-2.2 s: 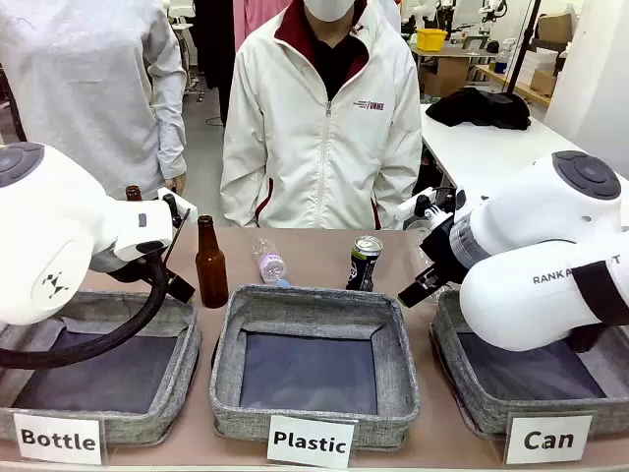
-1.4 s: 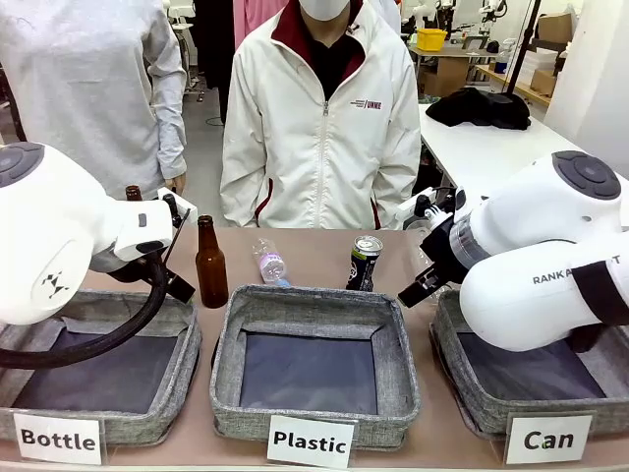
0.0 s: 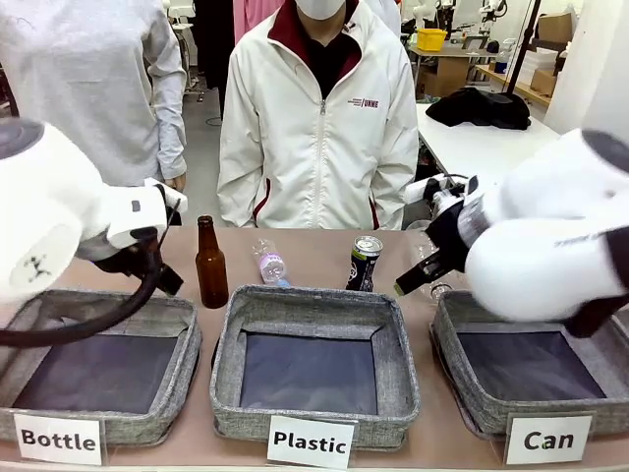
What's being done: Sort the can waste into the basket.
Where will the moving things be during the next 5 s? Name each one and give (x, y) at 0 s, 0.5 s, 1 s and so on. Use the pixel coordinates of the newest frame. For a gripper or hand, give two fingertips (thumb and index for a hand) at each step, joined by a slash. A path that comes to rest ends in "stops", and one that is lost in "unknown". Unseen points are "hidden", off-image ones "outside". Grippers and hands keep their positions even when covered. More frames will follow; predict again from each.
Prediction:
brown glass bottle: hidden (143, 234) (143, 234) (143, 234) (143, 234) (143, 234) (143, 234) (143, 234) (143, 234) (141, 230) (130, 225)
hand on the left: outside outside outside outside outside outside (240, 200)/(229, 206) (194, 192)/(177, 185) (160, 213)/(133, 197) (152, 241)/(117, 227) (144, 226)/(108, 221)
robot's left gripper: (179, 296)/(142, 274) (173, 253)/(121, 235) (173, 273)/(125, 254) (174, 272)/(126, 252) (137, 247)/(95, 255) outside outside outside stops
robot's right gripper: (433, 270)/(398, 289) (515, 253)/(473, 248) (493, 263)/(451, 262) (493, 262)/(451, 261) (592, 281)/(559, 253) outside outside outside outside outside/(589, 192) outside/(585, 195)

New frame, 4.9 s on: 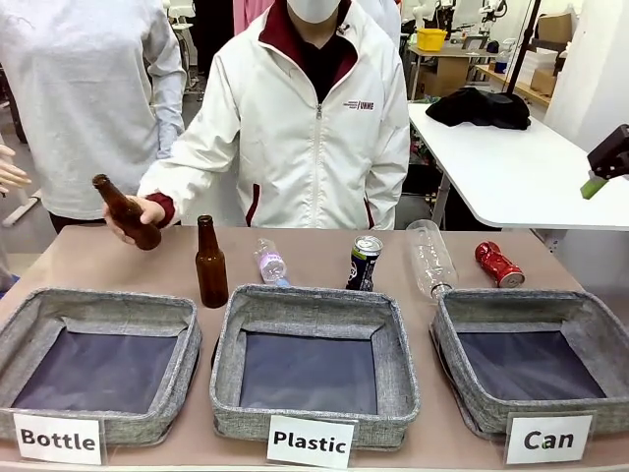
brown glass bottle: (130, 215) (130, 264) (130, 313) (123, 356) (85, 374) (55, 388) (62, 386) (57, 386) stops
crushed red can: (499, 265) (499, 265) (499, 265) (499, 265) (499, 265) (499, 265) (499, 265) (498, 265) (499, 265) (522, 243) (582, 231)
hand on the left: (143, 219)/(107, 212) (145, 251)/(114, 256) (146, 283)/(120, 299) (156, 287)/(137, 309) (196, 204)/(183, 209) outside outside outside outside outside outside
robot's left gripper: outside outside outside outside outside (0, 254)/outside (23, 261)/(1, 317) stops
robot's right gripper: outside/(585, 195) (600, 210)/(543, 197) (548, 219)/(501, 211) (524, 231)/(480, 227) (514, 254)/(472, 252) (519, 264)/(477, 262) (511, 269)/(482, 267) (507, 272)/(484, 271) (499, 273)/(489, 272) (518, 247)/(507, 247) (581, 239)/(570, 243)

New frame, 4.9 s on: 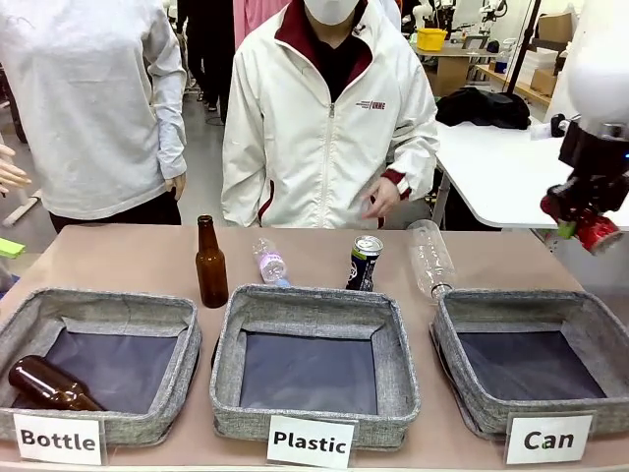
crushed red can: (581, 222) (586, 266) (596, 280) (609, 299) (533, 383) stops
large clear plastic bottle: (430, 261) (430, 261) (437, 248) (436, 238) (313, 321) (304, 358) (308, 360) (309, 368) stops
hand on the right: (365, 198)/(364, 216) (415, 221)/(433, 233) (415, 223)/(450, 231) (414, 222)/(462, 228) (341, 278)/(340, 301) (322, 320)/(313, 345) (380, 178)/(381, 192) (362, 227)/(372, 234) outside outside outside
robot's right gripper: (575, 233)/(562, 236) (579, 276)/(578, 284) (602, 309)/(616, 317) (599, 296)/outside (589, 284)/outside outside outside outside outside stops

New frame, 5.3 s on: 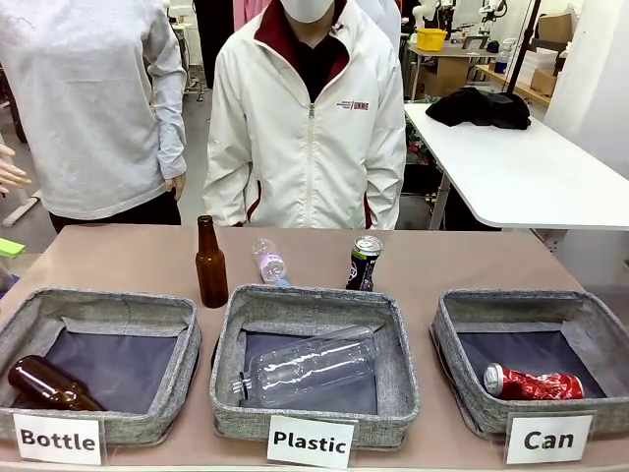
brown glass bottle: (210, 266) (210, 266) (210, 266) (210, 267) (195, 256) (164, 302) (137, 351) stops
hand on the left: outside (263, 206)/(258, 220) (235, 235)/(208, 250) (230, 270)/(200, 284) (208, 254)/(188, 276) (176, 292)/(148, 318) (148, 331)/(114, 358) (157, 252)/(141, 266) (231, 222)/(221, 227) outside outside
robot's left gripper: (22, 259)/(0, 315) (22, 259)/(0, 315) (23, 259)/(0, 315) (23, 259)/(0, 315) (23, 259)/(0, 315) outside outside outside outside (46, 298)/(18, 351) (17, 288)/outside
robot's right gripper: outside (511, 216)/(516, 206) (474, 221)/(473, 226) (459, 215)/(461, 225) (421, 208)/(424, 230) (389, 237)/(394, 261) (379, 242)/(386, 266) (374, 252)/(388, 276) (363, 257)/(377, 279) (354, 259)/(368, 282) (352, 255)/(365, 277)

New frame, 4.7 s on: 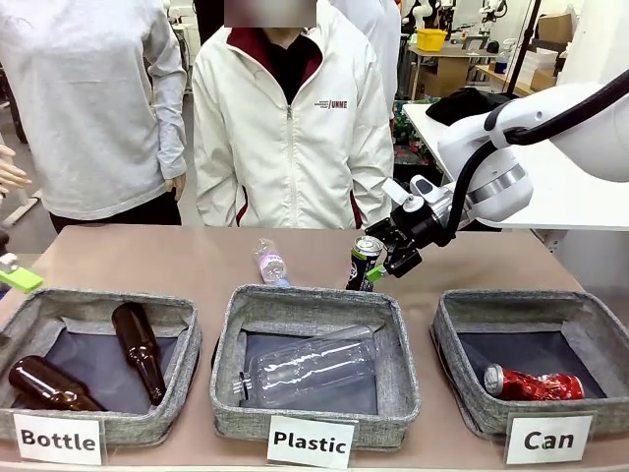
crushed red can: (533, 383) (533, 383) (533, 383) (533, 383) (533, 383) (533, 383) (533, 383) (527, 381) (521, 377) stops
dark blue and green can: (363, 265) (361, 265) (366, 263) (394, 254) (478, 234) (550, 272) (567, 296) (551, 310) (530, 323) (521, 331) (523, 331)
small plastic bottle with blue cap: (270, 264) (270, 264) (270, 264) (270, 264) (270, 264) (280, 245) (296, 289) (296, 315) (291, 333) (288, 343) (288, 343)
hand on the left: outside outside outside (268, 228)/(260, 234) (281, 255)/(275, 263) (297, 246)/(282, 259) (322, 286)/(306, 305) (301, 267)/(288, 282) (268, 231)/(258, 239) (252, 225)/(244, 230) outside
robot's left gripper: (36, 293)/(9, 347) (17, 288)/outside stops
robot's right gripper: (353, 255)/(366, 277) (349, 261)/(359, 276) (349, 266)/(354, 274) (358, 261)/(359, 262) (440, 239)/(440, 239) (527, 301)/(527, 301) (538, 319)/(543, 334) (541, 324)/(548, 344) (541, 318)/(552, 347) (536, 304)/(543, 331) (519, 273)/(527, 272)

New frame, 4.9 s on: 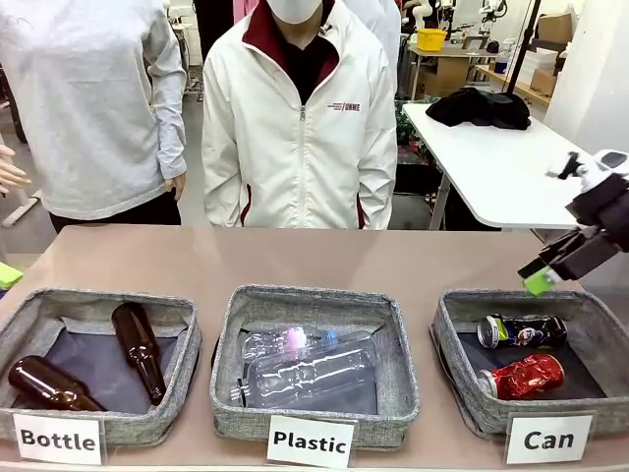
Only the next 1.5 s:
robot's right gripper: (521, 278)/(525, 285) (519, 249)/(528, 224) stops

